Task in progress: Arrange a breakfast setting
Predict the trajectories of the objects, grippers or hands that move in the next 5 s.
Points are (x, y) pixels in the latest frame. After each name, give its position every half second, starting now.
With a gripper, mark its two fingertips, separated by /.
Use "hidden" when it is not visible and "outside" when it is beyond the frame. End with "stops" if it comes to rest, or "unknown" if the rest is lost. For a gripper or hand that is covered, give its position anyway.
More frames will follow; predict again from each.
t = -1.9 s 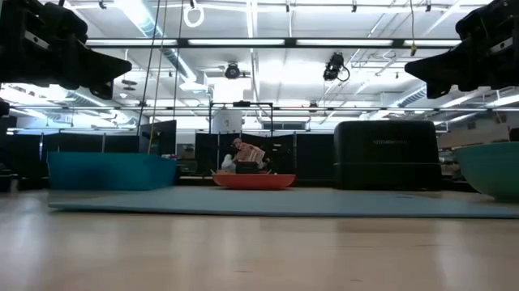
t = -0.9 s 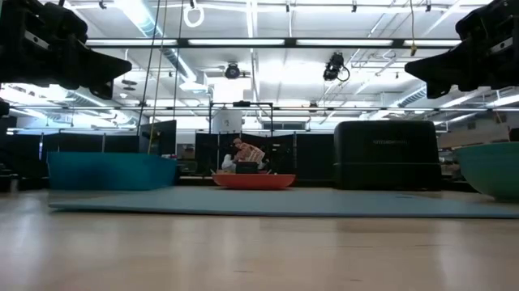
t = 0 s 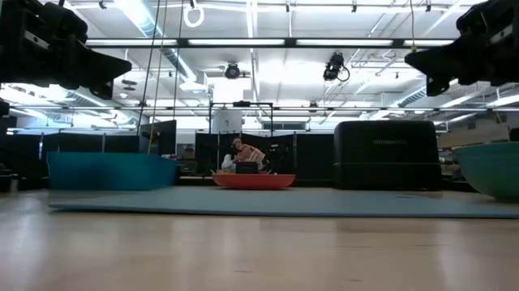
teal bowl: (515, 171) (515, 171) (515, 171) (512, 168) (499, 156) (486, 144) (447, 134) (308, 130) (280, 138) (279, 150) (278, 157)
robot's right gripper: (404, 60)/(403, 61) (394, 52)/(394, 52) (417, 73)/(417, 73) (502, 111)/(507, 114) (504, 160)/(512, 158) (513, 166)/(516, 165) (429, 107)/(429, 107) (317, 114)/(316, 114) (312, 145)/(311, 145) (310, 146)/(309, 146) (315, 144)/(305, 143)

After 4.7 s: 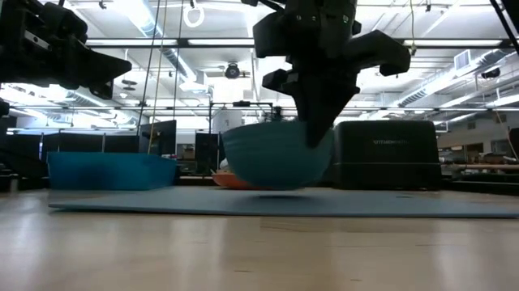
orange plate: (254, 181) (254, 181) (254, 181) (254, 181) (254, 181) (254, 180) (259, 171) (270, 101) (278, 65) (285, 38) (277, 27)
robot's left gripper: (130, 68)/(129, 68) (130, 68)/(129, 68) (130, 68)/(129, 68) (130, 68)/(129, 67) (131, 56)/(130, 55) (124, 28)/(123, 28) (130, 32)/(130, 31) (149, 24)/(140, 12) outside outside outside
robot's right gripper: (312, 146)/(309, 146) (307, 113)/(295, 113) (273, 95)/(270, 94) (272, 149)/(269, 145) (274, 174)/(271, 170) (273, 187)/(271, 184) (271, 173)/(270, 173) (280, 87)/(280, 87) outside outside outside

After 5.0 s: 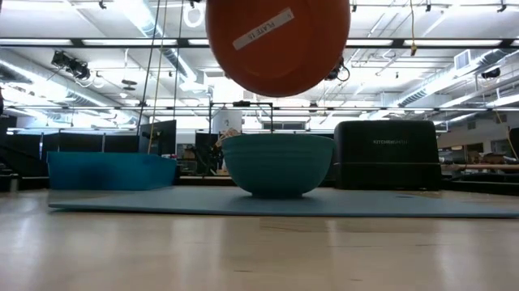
teal bowl: (277, 164) (277, 164) (277, 164) (289, 162) (301, 160) (296, 164) (290, 166) stops
orange plate: (277, 27) (275, 17) (242, 24) (227, 56) (211, 87) (205, 113) (171, 131) (167, 148) (172, 164) (178, 180) (179, 183)
robot's left gripper: outside outside (206, 0)/(199, 1) outside (154, 69)/(143, 70) (156, 108)/(145, 109) (130, 124)/(94, 124) (105, 166)/(60, 169) (131, 106)/(92, 101) (213, 143)/(205, 145) (201, 186)/(195, 189)
robot's right gripper: outside outside outside outside outside outside (300, 40)/(298, 52) (301, 53)/(298, 67) (330, 66)/(327, 80) (401, 165)/(395, 169) (412, 197)/(402, 193)

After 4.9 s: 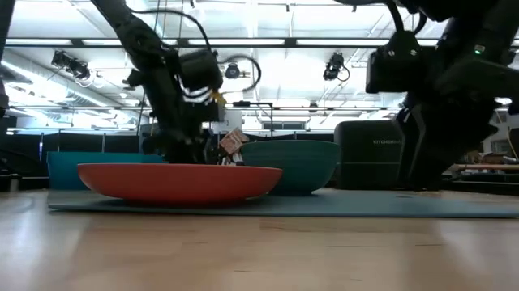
teal bowl: (289, 166) (286, 166) (286, 166) (286, 166) (280, 166) (278, 165) (283, 165) stops
orange plate: (179, 183) (177, 184) (177, 184) (177, 184) (174, 184) (144, 185) stops
robot's left gripper: (204, 180)/(198, 184) (192, 187)/(184, 190) (196, 180)/(189, 184) (226, 144)/(224, 146) (232, 143)/(229, 145) (233, 141)/(228, 143) (220, 151)/(215, 151) (235, 144)/(232, 144) (218, 99)/(212, 94) (228, 29)/(216, 18) (215, 0)/outside
robot's right gripper: (408, 191)/(398, 188) (427, 197)/(415, 191) (455, 191)/(440, 181) (360, 160)/(354, 149) (326, 157)/(321, 147) (331, 157)/(323, 149) (347, 163)/(338, 160) (347, 157)/(339, 156) (393, 87)/(389, 96) outside outside

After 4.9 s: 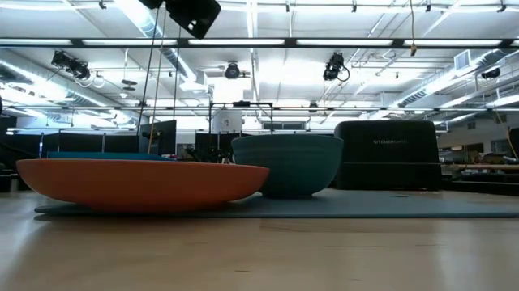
yellow cup: hidden hidden hidden (516, 61) (425, 99) (349, 146) (345, 160) stops
robot's left gripper: (214, 9)/outside outside outside (207, 15)/outside (188, 16)/(172, 1) (183, 22)/(167, 8) (184, 21)/(167, 7) (183, 22)/(166, 8) (186, 18)/(169, 5) (204, 25)/(191, 14) (207, 35)/(195, 26)
robot's right gripper: outside outside outside outside (400, 83)/(401, 83) (359, 129)/(360, 129) (353, 140)/(355, 140) (353, 133)/(359, 135) (372, 85)/(374, 84) (379, 111)/(378, 109) (377, 124)/(376, 123)

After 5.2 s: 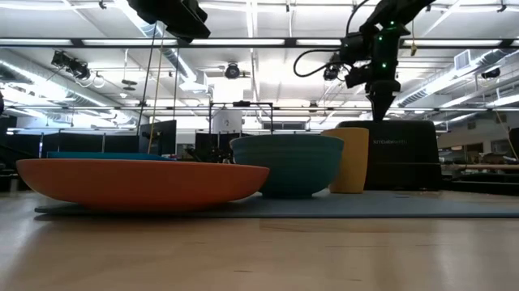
bagel half: hidden (375, 136) (346, 89) (317, 43) (283, 12) (231, 44) (178, 75) (178, 120) (175, 125) (161, 151) (173, 162)
robot's left gripper: (206, 35)/(194, 27) (204, 38)/(192, 29) (205, 41)/(194, 33) (200, 16)/(190, 8) outside (135, 5)/outside (131, 6)/outside outside (159, 13)/(143, 10) (153, 17)/(137, 11) (151, 19)/(135, 12)
robot's right gripper: (376, 124)/(376, 124) (377, 119)/(377, 119) (379, 79)/(379, 79) (346, 26)/(346, 26) outside (234, 22)/(234, 22) (187, 46)/(188, 47) (211, 106)/(211, 107) (211, 97)/(213, 99) (196, 151)/(198, 153) (196, 151)/(206, 159)

